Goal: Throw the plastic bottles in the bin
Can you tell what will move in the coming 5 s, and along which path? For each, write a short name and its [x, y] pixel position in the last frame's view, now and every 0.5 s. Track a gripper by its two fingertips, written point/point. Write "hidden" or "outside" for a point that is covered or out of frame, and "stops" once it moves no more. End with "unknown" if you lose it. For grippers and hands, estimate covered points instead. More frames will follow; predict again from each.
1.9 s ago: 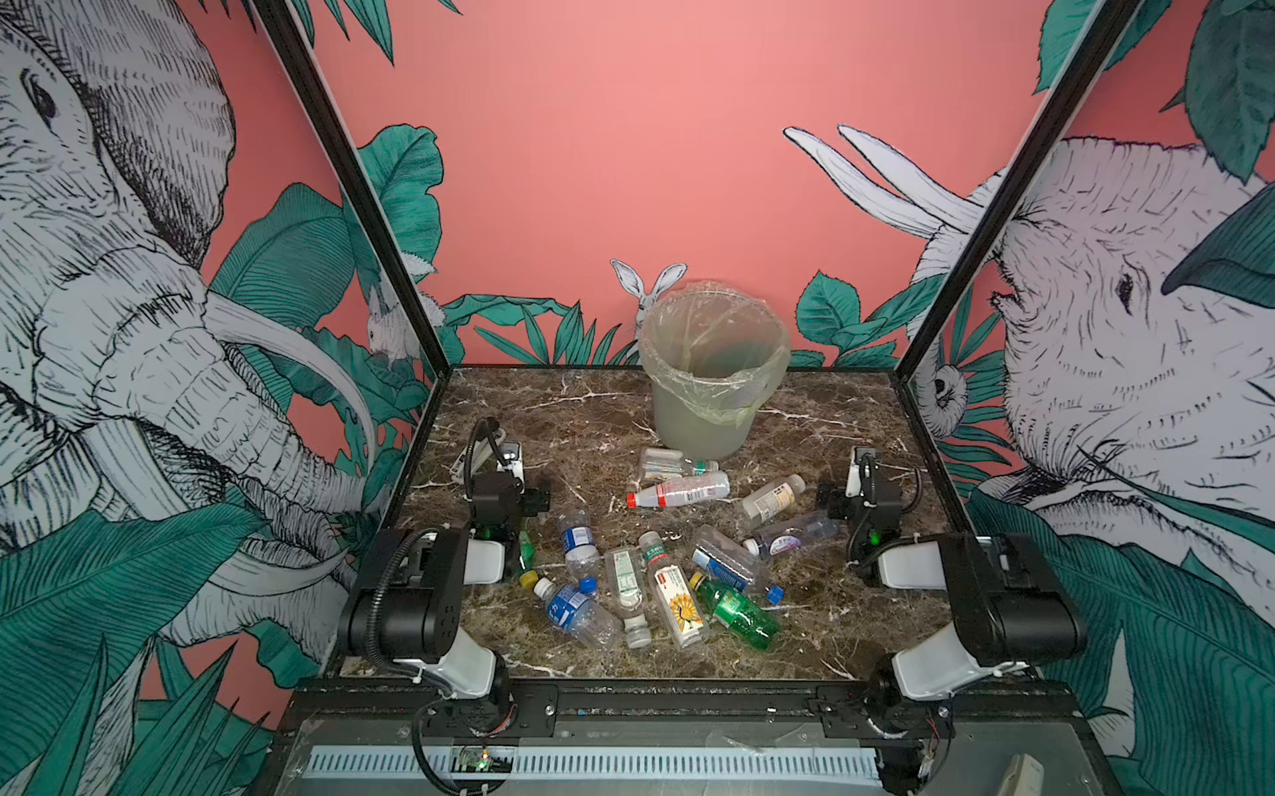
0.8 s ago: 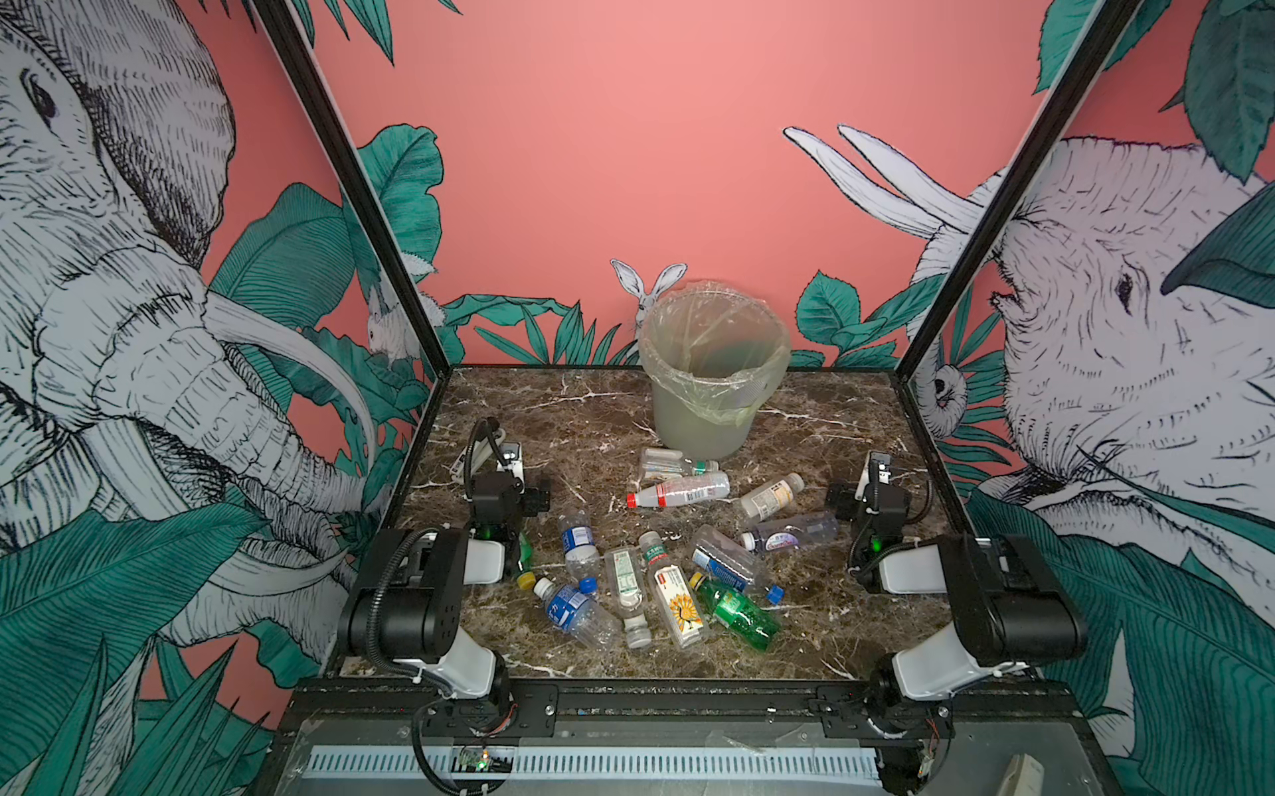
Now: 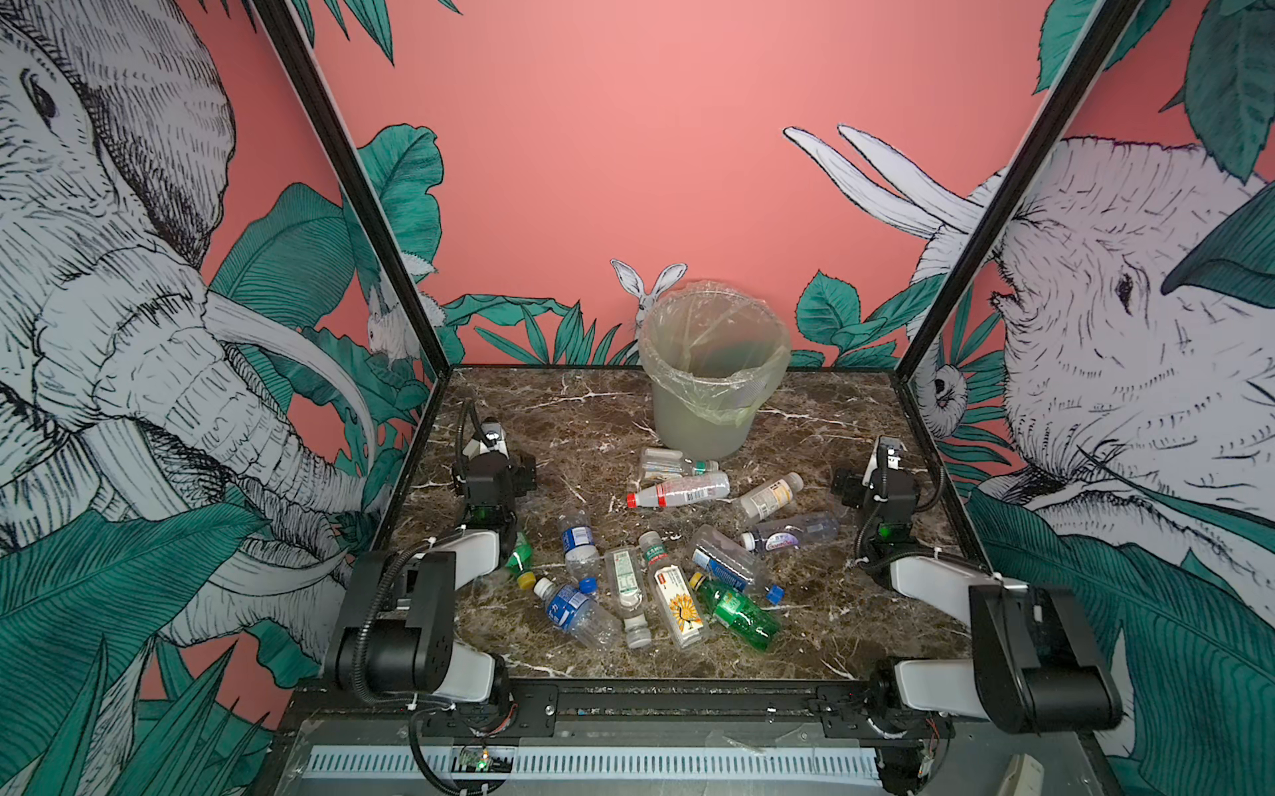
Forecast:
clear bottle with purple label: [793, 533] [793, 533] [793, 533] [793, 533] [793, 533] [791, 532] [795, 535] [808, 537] [815, 521] [813, 502] [800, 482]
robot's left gripper: [469, 457]/[518, 453] [446, 462]/[496, 443] [466, 503]/[512, 475] [492, 521]/[537, 495] [493, 527]/[539, 504] stops
robot's right gripper: [846, 459]/[900, 468] [849, 451]/[902, 470] [837, 494]/[885, 526] [814, 521]/[854, 561] [794, 519]/[823, 558] [784, 516]/[805, 552] [789, 520]/[807, 553] [804, 527]/[816, 546] [816, 515]/[827, 534] [805, 484]/[819, 500] [787, 468]/[800, 481]

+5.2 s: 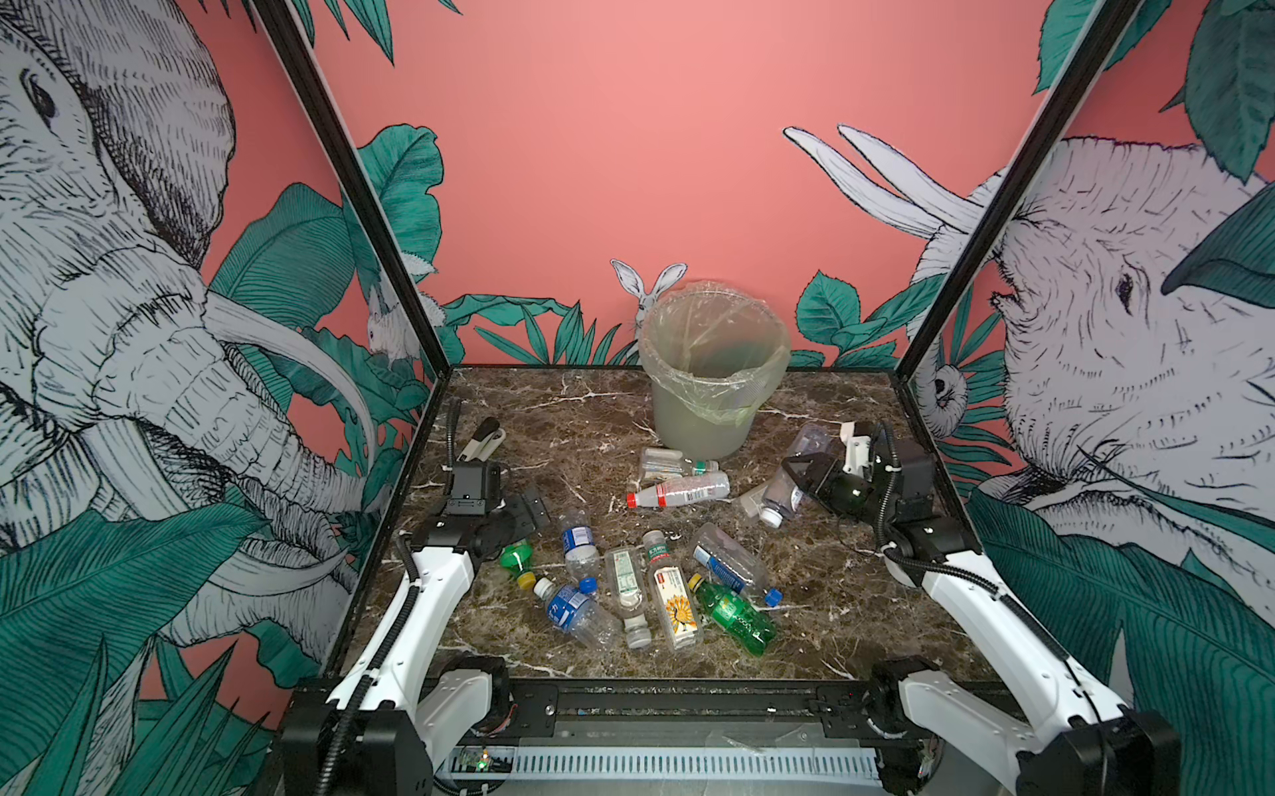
clear bottle with purple label: [795, 474] [784, 452] [779, 443] [780, 427] [739, 328] [713, 382] hidden hidden hidden hidden hidden
robot's left gripper: [499, 533]/[543, 508] [503, 533]/[547, 508] [510, 522]/[552, 500] [506, 524]/[550, 502] [505, 530]/[549, 506] [502, 531]/[546, 507] [500, 537]/[546, 513] [500, 544]/[544, 517] [495, 550]/[539, 521] [497, 556]/[535, 531] [497, 555]/[534, 532]
robot's right gripper: [781, 462]/[794, 473] [770, 439]/[782, 448] [768, 437]/[780, 445] [774, 425]/[786, 431] [714, 274]/[753, 294] [761, 322]/[806, 336] [774, 456]/[817, 469] [782, 485]/[826, 501] stops

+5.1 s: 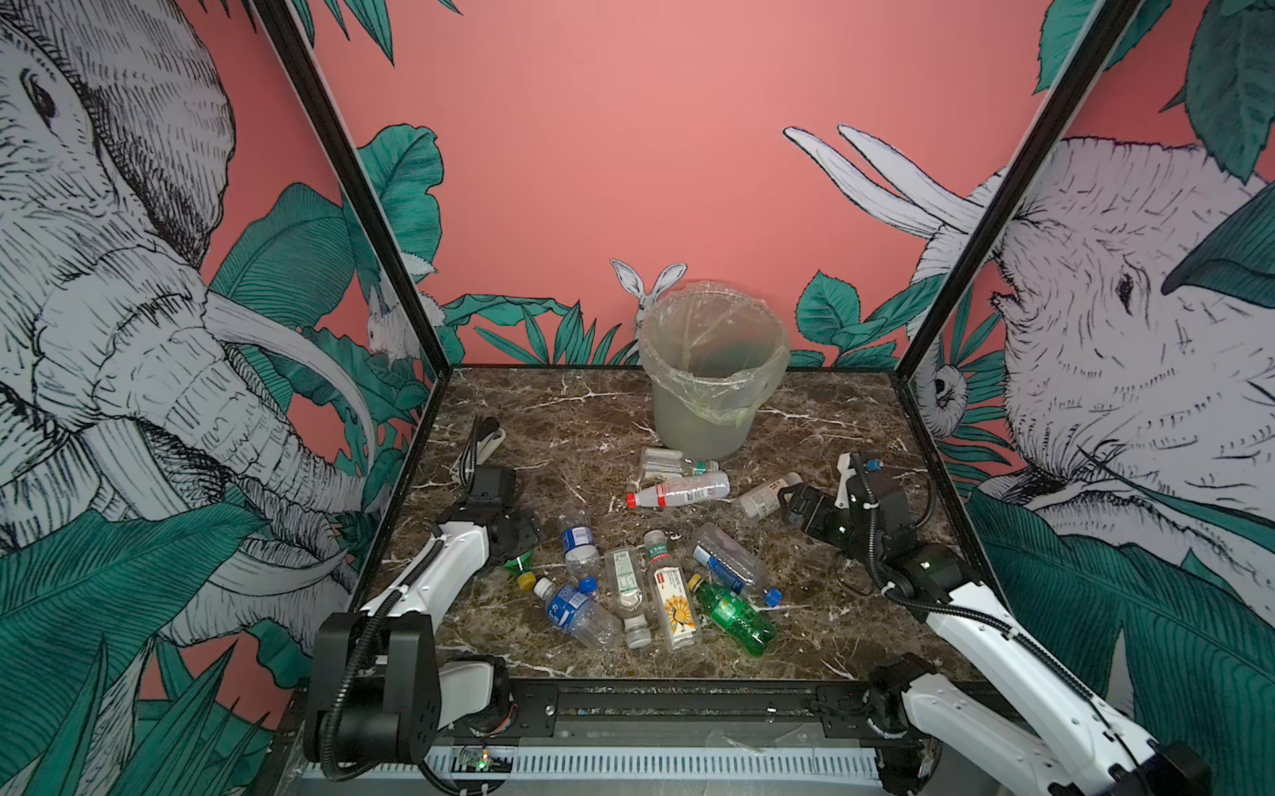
green bottle with yellow cap: [516, 551] [515, 551] [516, 547] [523, 535] [530, 521] [535, 507] [546, 487] [568, 461] [586, 435] [595, 428] [637, 398]
robot's left gripper: [497, 556]/[533, 534] [498, 556]/[528, 539] [498, 551]/[524, 537] [510, 541]/[535, 528] [523, 525]/[547, 513] [532, 516]/[555, 504] [546, 491]/[566, 479] [565, 467]/[582, 456] [587, 435]/[605, 426] [595, 442]/[611, 435] [619, 400]/[637, 395]
robot's right gripper: [780, 493]/[823, 511] [779, 493]/[822, 512] [779, 493]/[821, 513] [779, 499]/[820, 521] [778, 506]/[819, 529] [775, 506]/[815, 530] [773, 505]/[812, 529] [771, 517]/[810, 541] stops

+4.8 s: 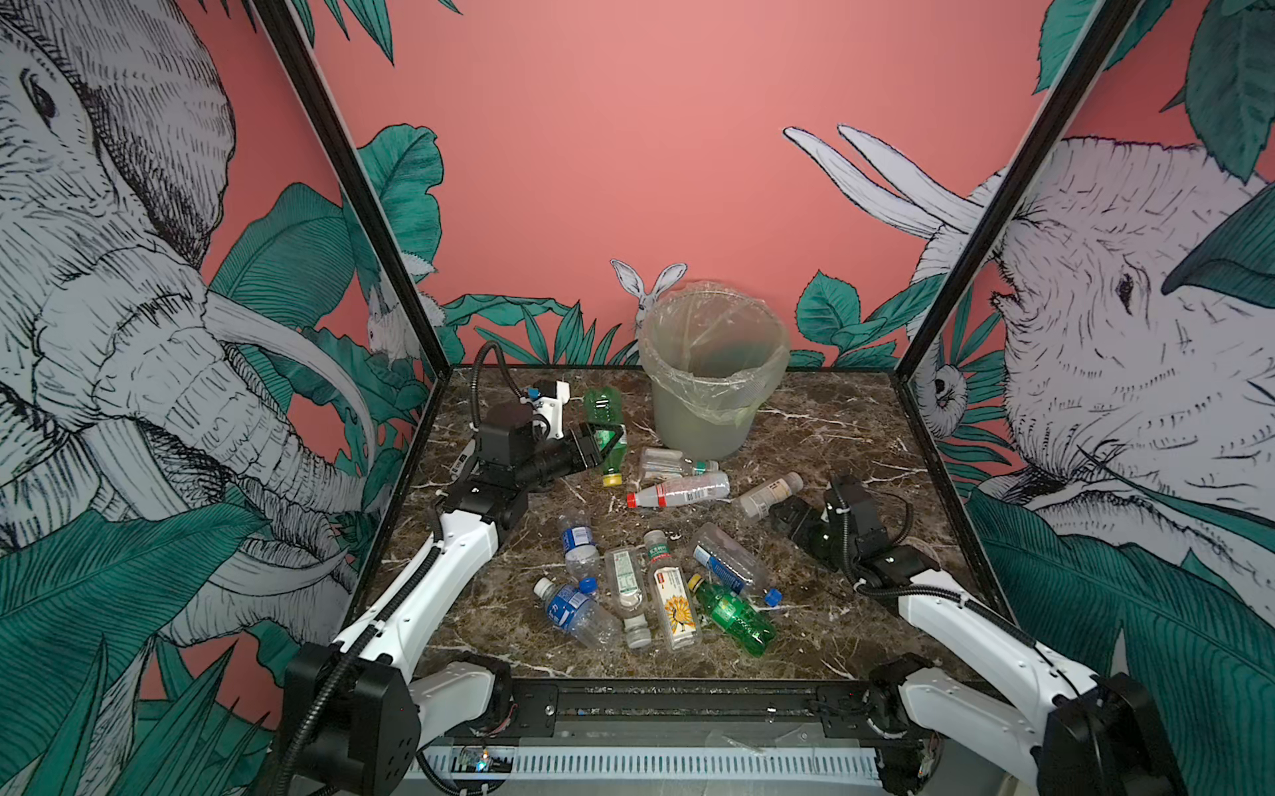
green bottle with yellow cap: [606, 434] [684, 344] [733, 360] hidden hidden hidden hidden hidden hidden hidden hidden
robot's left gripper: [605, 437]/[622, 431] [665, 315]/[685, 310] [680, 289]/[716, 276] [631, 327]/[673, 329] [586, 401]/[633, 404] [560, 447]/[608, 443] [544, 482]/[592, 473] [541, 498]/[588, 488] stops
robot's right gripper: [772, 509]/[809, 536] [781, 511]/[819, 539] [790, 516]/[829, 545] [788, 511]/[825, 544] [790, 518]/[826, 555] [783, 508]/[816, 549] [777, 484]/[806, 524] [765, 484]/[792, 521] [758, 483]/[781, 515] [756, 487]/[777, 518] [756, 487]/[771, 509]

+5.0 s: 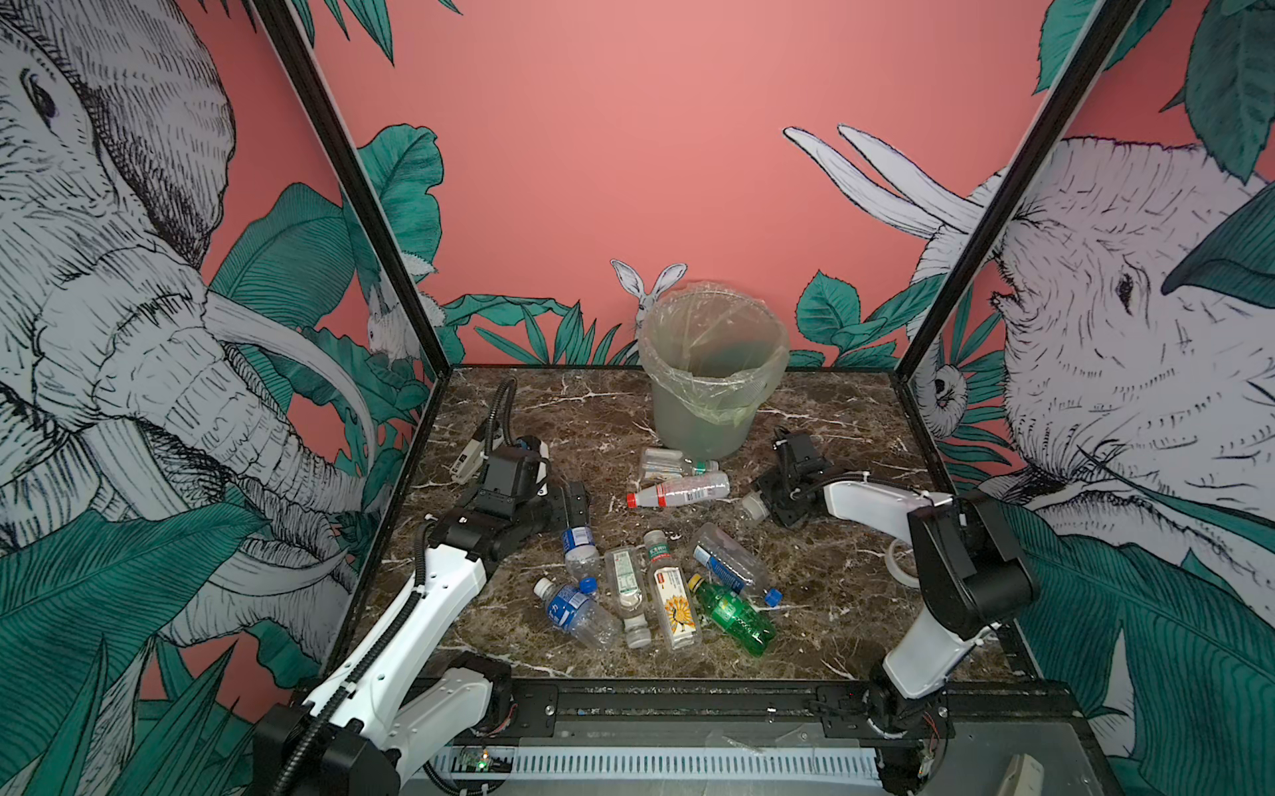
clear bottle with white and yellow label: [769, 499] [770, 495] [773, 477] [773, 461] [771, 453] [777, 452] [780, 433] [772, 380] [705, 372] hidden hidden
robot's right gripper: [757, 487]/[771, 509] [759, 482]/[774, 504] [758, 462]/[773, 482] [757, 450]/[770, 467] [752, 446]/[764, 460] [760, 445]/[770, 456] [771, 469]/[782, 478] [752, 363]/[767, 375] [740, 314]/[778, 336] [772, 442]/[816, 452] [777, 482]/[821, 494]

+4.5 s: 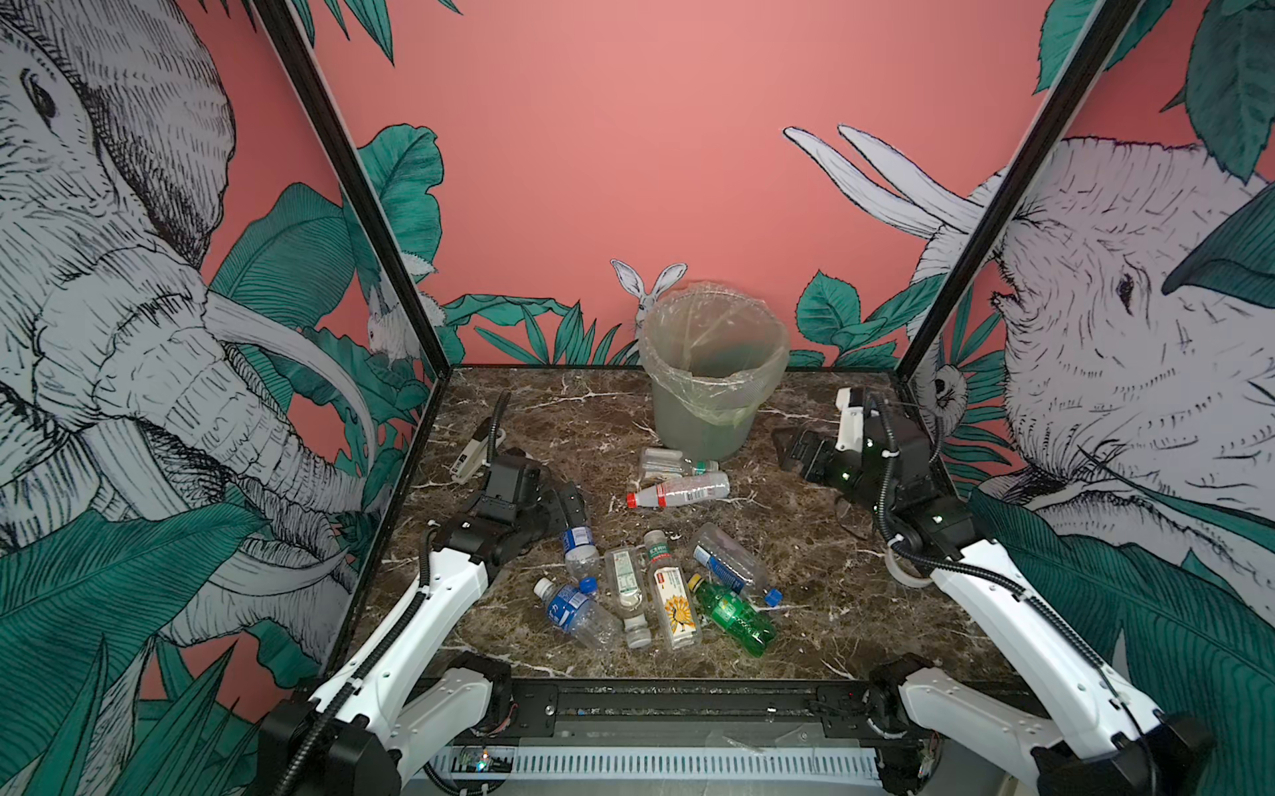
small clear bottle with blue label and blue cap: [578, 543] [578, 543] [578, 543] [578, 543] [578, 543] [578, 543] [577, 544] [575, 545] [577, 537] [584, 517] [603, 498]
robot's left gripper: [536, 520]/[581, 500] [538, 529]/[582, 508] [543, 540]/[586, 518] [549, 550]/[592, 529] [555, 552]/[597, 534] [561, 553]/[599, 539] [560, 555]/[595, 542] [563, 552]/[593, 541] [568, 548]/[591, 539] [578, 516]/[599, 507] [601, 491]/[619, 484]
robot's right gripper: [772, 433]/[816, 444] [778, 480]/[821, 492] [776, 503]/[818, 518] [773, 505]/[814, 520] [773, 507]/[814, 523] [772, 508]/[813, 524] [773, 509]/[814, 527] [774, 508]/[814, 526] [776, 508]/[816, 526] [779, 509]/[819, 528] [783, 513]/[823, 535]

